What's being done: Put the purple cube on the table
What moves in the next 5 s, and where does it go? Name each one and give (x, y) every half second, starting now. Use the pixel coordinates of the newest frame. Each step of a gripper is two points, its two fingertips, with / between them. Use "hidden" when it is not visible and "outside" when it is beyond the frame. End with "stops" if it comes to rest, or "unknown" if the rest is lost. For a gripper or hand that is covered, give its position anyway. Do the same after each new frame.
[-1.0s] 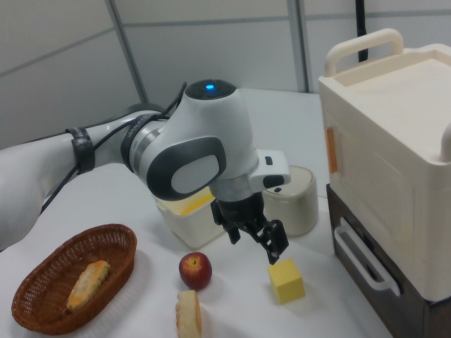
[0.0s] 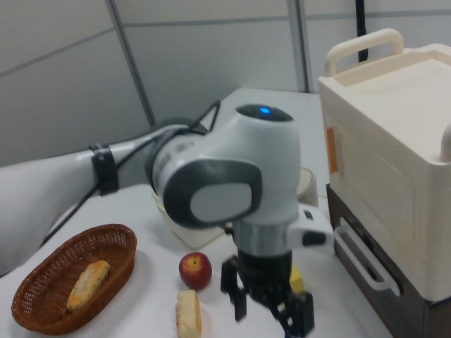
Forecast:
purple cube: hidden hidden hidden hidden hidden hidden hidden hidden hidden (252, 325) (267, 320)
gripper: outside/(243, 320) outside outside outside outside outside outside outside outside outside (269, 297)/(239, 282)

